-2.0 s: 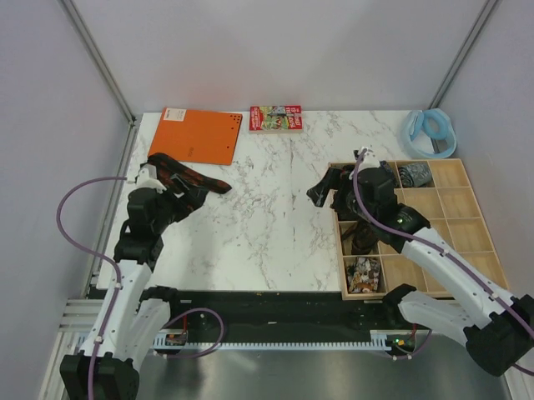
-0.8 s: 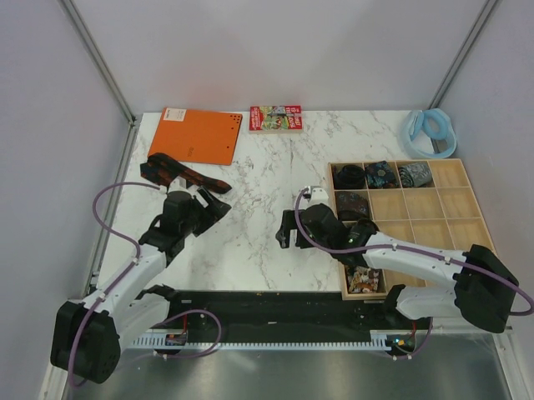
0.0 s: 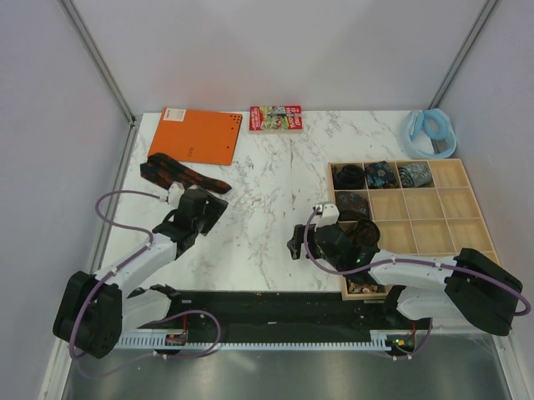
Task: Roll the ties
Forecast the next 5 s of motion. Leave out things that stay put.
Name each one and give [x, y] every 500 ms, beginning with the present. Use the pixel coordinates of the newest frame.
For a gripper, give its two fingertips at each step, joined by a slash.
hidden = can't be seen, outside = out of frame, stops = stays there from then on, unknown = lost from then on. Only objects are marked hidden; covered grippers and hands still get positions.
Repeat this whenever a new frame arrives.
dark tie with orange flowers: [179, 173] [179, 173] [179, 173] [179, 173] [178, 173] [185, 177] [201, 186] [178, 200] [166, 219] [164, 235] [163, 240]
robot's left gripper: [214, 218]/[226, 202] [222, 204]/[229, 188] [225, 196]/[231, 183] [225, 197]/[229, 186] [226, 192]/[227, 191] [229, 205]/[229, 205] [236, 223]/[236, 223] [198, 207]/[198, 207] [132, 197]/[132, 197] [115, 235]/[115, 235] [110, 237]/[110, 237]
robot's right gripper: [288, 244]/[311, 239] [286, 242]/[309, 237] [284, 241]/[306, 236] [283, 242]/[306, 236] [283, 242]/[306, 236] [283, 242]/[306, 236] [284, 242]/[307, 237] [256, 225]/[279, 221] [198, 204]/[220, 206] [181, 207]/[200, 211] [175, 204]/[187, 209]

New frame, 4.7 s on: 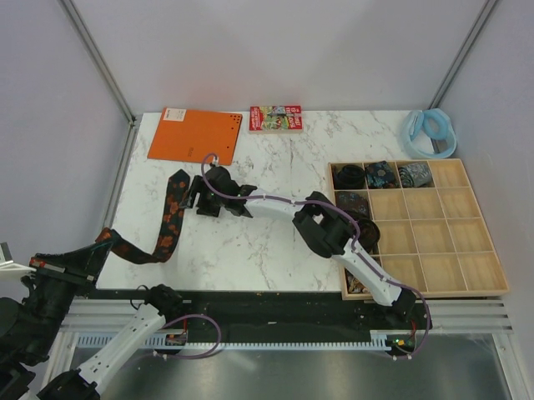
dark tie with orange flowers: [164, 240] [163, 240] [166, 241] [183, 240] [239, 207] [263, 195] [275, 188] [276, 187] stops
robot's left gripper: [110, 237]/[110, 237] [110, 238]/[110, 238] [109, 237]/[109, 237] [138, 235]/[138, 235] [181, 229]/[181, 229] [212, 226]/[212, 226] [235, 221]/[235, 221] [240, 238]/[240, 238] [230, 247]/[230, 247] [227, 272]/[227, 272] [225, 278]/[225, 278]
robot's right gripper: [181, 206]/[197, 212] [175, 204]/[184, 208] [179, 208]/[179, 208] [209, 206]/[209, 206] [269, 171]/[269, 171] [307, 162]/[307, 162] [313, 146]/[313, 147] [301, 152]/[310, 165] [250, 193]/[255, 197] [231, 221]/[234, 223] [226, 258]/[229, 260]

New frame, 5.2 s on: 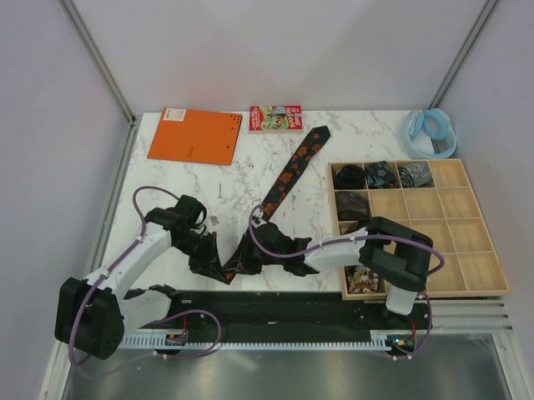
robot's left gripper: [225, 278]/[225, 278] [229, 263]/[229, 263] [235, 248]/[235, 248] [234, 243]/[238, 241] [232, 236]/[243, 230] [208, 234]/[219, 228] [202, 250]/[210, 243] [207, 257]/[213, 250] [208, 257]/[215, 250] [215, 260]/[222, 254] [219, 264]/[228, 255]
robot's right gripper: [223, 268]/[226, 269] [229, 270]/[231, 271] [246, 244]/[251, 246] [250, 242]/[255, 243] [250, 240]/[255, 241] [240, 241]/[246, 242] [236, 243]/[240, 243] [240, 246]/[244, 246] [232, 231]/[236, 231] [235, 240]/[238, 240] [236, 241]/[238, 241]

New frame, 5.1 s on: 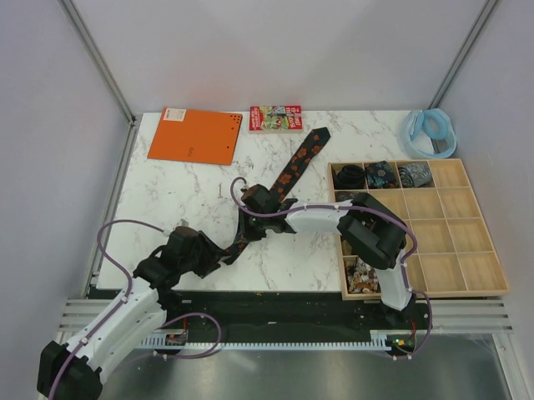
dark tie with orange flowers: [279, 188] [279, 188] [279, 188] [278, 192] [277, 196] stops
robot's left gripper: [219, 264]/[228, 254] [220, 263]/[227, 252] [224, 261]/[228, 255] [228, 254]/[228, 254] [225, 254]/[225, 254] [228, 254]/[228, 254] [230, 248]/[230, 248] [231, 242]/[232, 242] [225, 232]/[240, 225] [213, 235]/[224, 228] [216, 242]/[226, 236]
robot's right gripper: [236, 242]/[238, 242] [235, 242]/[238, 242] [235, 242]/[237, 242] [238, 245]/[240, 245] [233, 260]/[235, 260] [232, 262]/[235, 262] [236, 257]/[239, 257] [251, 253]/[254, 253] [252, 255]/[257, 255] [235, 260]/[239, 259] [230, 260]/[234, 259]

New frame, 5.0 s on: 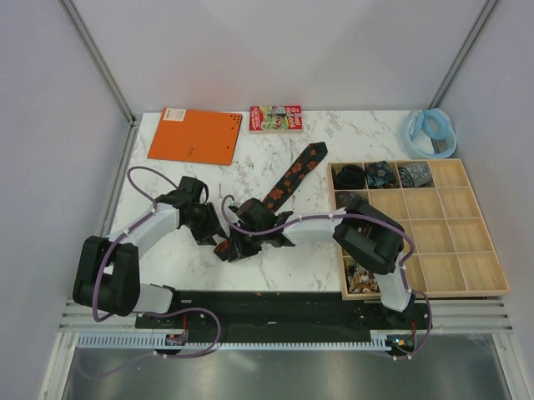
dark tie with orange flowers: [275, 198] [275, 198] [275, 198] [275, 198] [275, 198] [275, 198] [275, 198] [274, 198] [274, 199] [270, 202] [265, 207]
robot's left gripper: [216, 242]/[226, 237] [207, 241]/[222, 231] [200, 246]/[213, 234] [204, 251]/[213, 240] [206, 252]/[215, 241] [213, 259]/[223, 249] [216, 256]/[225, 246] [222, 258]/[229, 247] [226, 252]/[227, 251] [221, 249]/[222, 248] [213, 259]/[214, 258]
robot's right gripper: [230, 259]/[233, 258] [234, 262]/[240, 260] [238, 241]/[243, 240] [227, 239]/[231, 239] [230, 238]/[233, 238] [234, 238]/[236, 238] [235, 240]/[236, 240] [235, 240]/[236, 240] [235, 241]/[236, 241] [231, 236]/[236, 236] [224, 252]/[226, 252]

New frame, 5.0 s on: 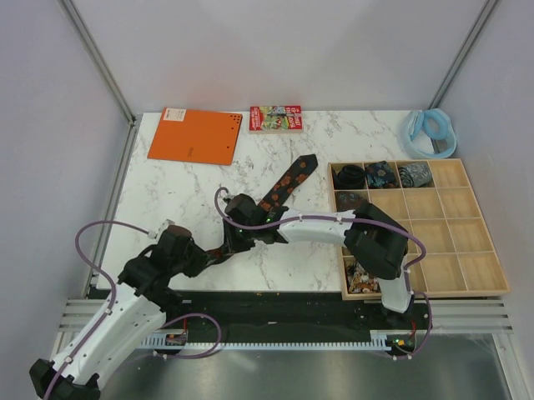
robot's left gripper: [213, 259]/[214, 258] [210, 262]/[211, 260] [213, 254]/[215, 253] [218, 246]/[220, 245] [221, 241]/[223, 240] [219, 231]/[238, 222] [207, 228]/[222, 219] [198, 247]/[212, 236] [201, 251]/[215, 240] [202, 250]/[215, 239] [203, 258]/[214, 246]
robot's right gripper: [224, 252]/[226, 252] [220, 252]/[222, 252] [216, 258]/[218, 258] [225, 252]/[229, 251] [243, 253]/[248, 253] [253, 240]/[259, 239] [234, 226]/[243, 225] [221, 231]/[232, 231] [220, 235]/[227, 235] [224, 239]/[226, 239] [228, 241]/[229, 241]

